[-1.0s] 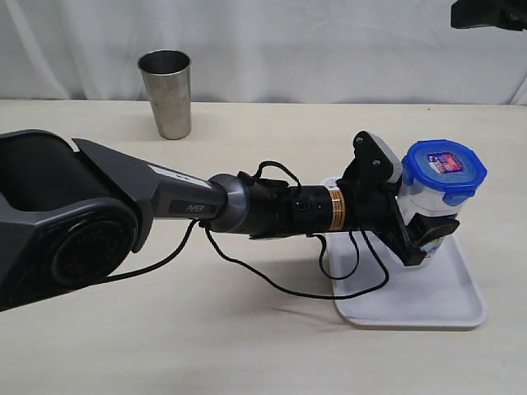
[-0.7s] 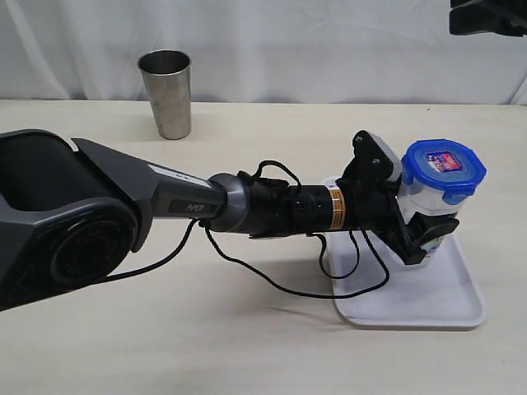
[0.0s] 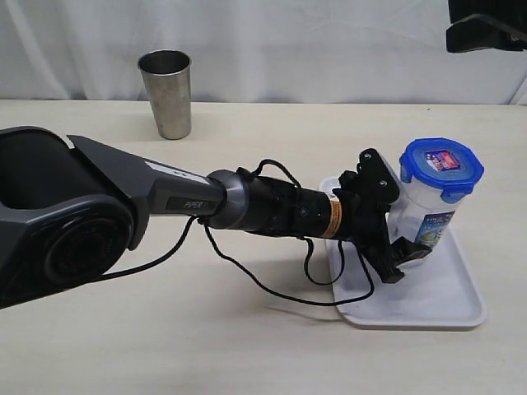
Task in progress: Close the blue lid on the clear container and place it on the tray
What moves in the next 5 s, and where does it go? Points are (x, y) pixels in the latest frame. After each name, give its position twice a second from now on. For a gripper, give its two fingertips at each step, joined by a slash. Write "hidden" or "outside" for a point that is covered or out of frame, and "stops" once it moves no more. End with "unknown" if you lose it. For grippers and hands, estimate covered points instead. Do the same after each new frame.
robot's left gripper: (407, 208)/(430, 251) (378, 209)/(398, 251) (358, 195)/(363, 202) (251, 140)/(251, 140) (146, 37)/(146, 37) outside outside outside outside outside outside
robot's right gripper: (448, 43)/(452, 43) (448, 49)/(451, 49) (447, 58)/(451, 58) (451, 46)/(455, 46) outside outside outside outside outside outside outside

